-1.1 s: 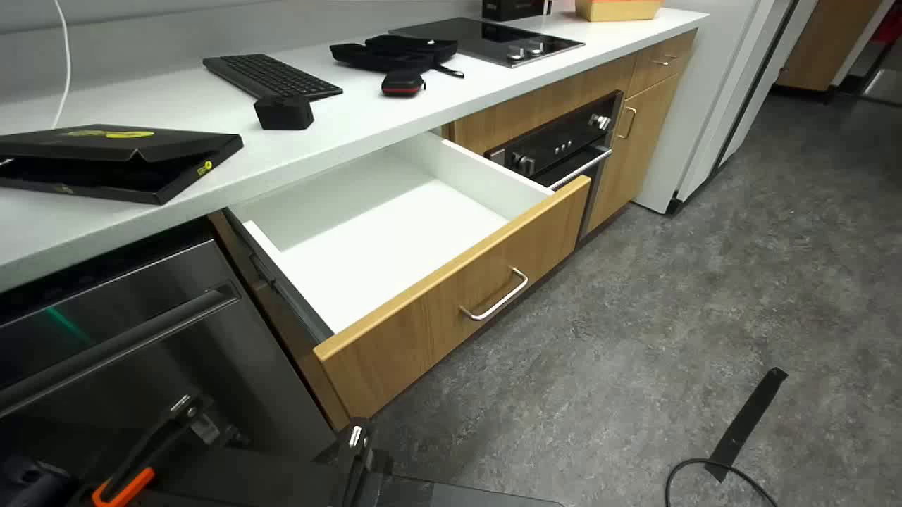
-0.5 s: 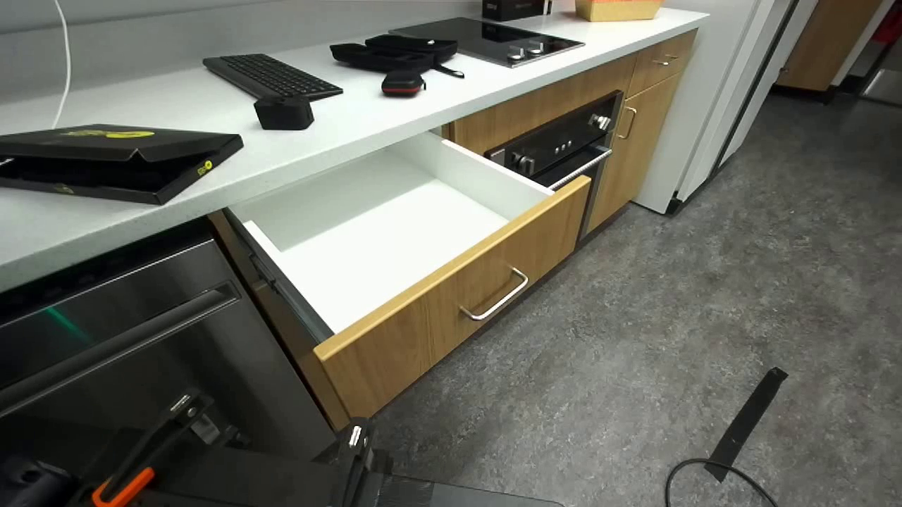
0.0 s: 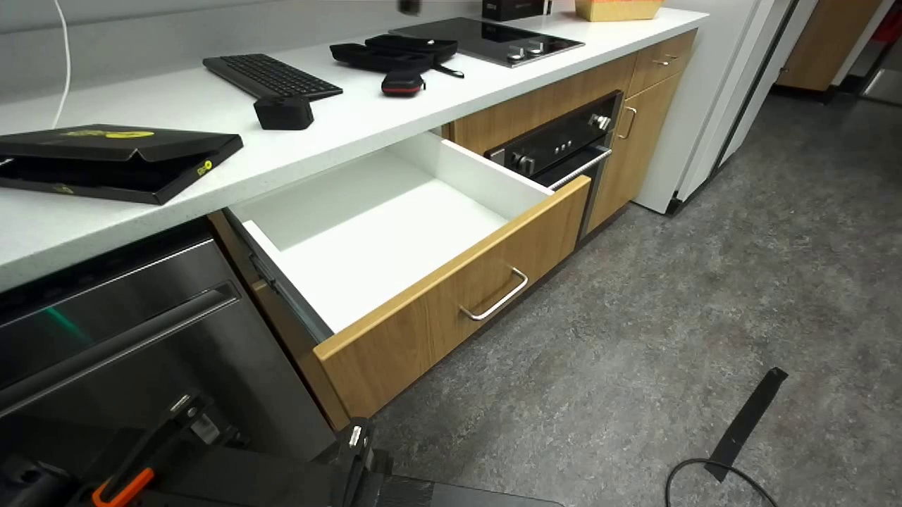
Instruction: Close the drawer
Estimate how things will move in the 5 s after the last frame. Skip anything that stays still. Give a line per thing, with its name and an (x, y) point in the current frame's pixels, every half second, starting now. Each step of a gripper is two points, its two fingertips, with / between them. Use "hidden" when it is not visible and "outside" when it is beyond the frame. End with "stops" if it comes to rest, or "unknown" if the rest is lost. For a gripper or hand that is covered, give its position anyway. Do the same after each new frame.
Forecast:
wooden drawer with white interior: (414, 265) (414, 265) (414, 265) (414, 265) (414, 265) (414, 265) (405, 258) (376, 238) (367, 231) (358, 224) (350, 218)
black two-finger gripper: (409, 13)/(505, 0) (401, 69)/(503, 87) (461, 104)/(549, 131) (516, 178)/(593, 206) (571, 258)/(637, 286) (568, 278)/(617, 309) (545, 273)/(585, 302) (499, 239)/(540, 264) (480, 238)/(520, 260) (460, 236)/(500, 256) (445, 236)/(483, 254)

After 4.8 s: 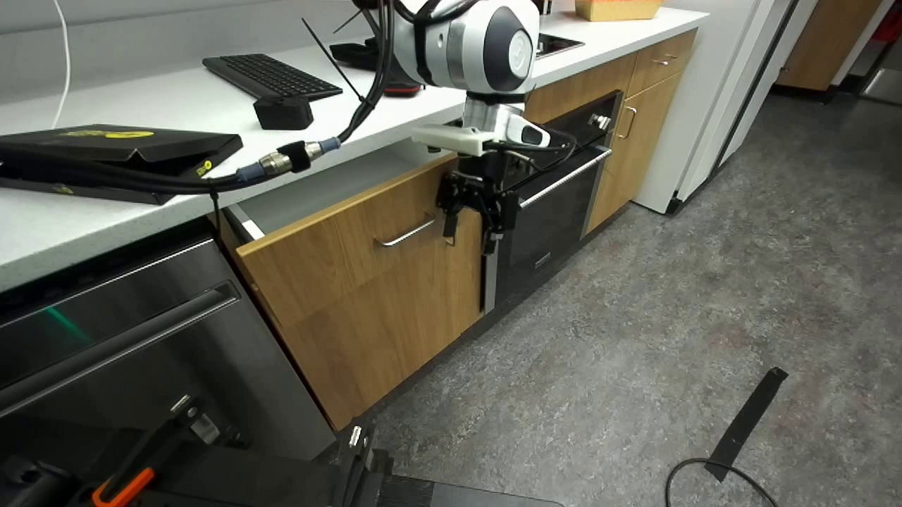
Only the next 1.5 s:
wooden drawer with white interior: (352, 220) (345, 214) (333, 204) (327, 199)
black two-finger gripper: (448, 235)/(488, 254) (435, 231)/(473, 250) (408, 210)/(446, 231) (397, 203)/(434, 224)

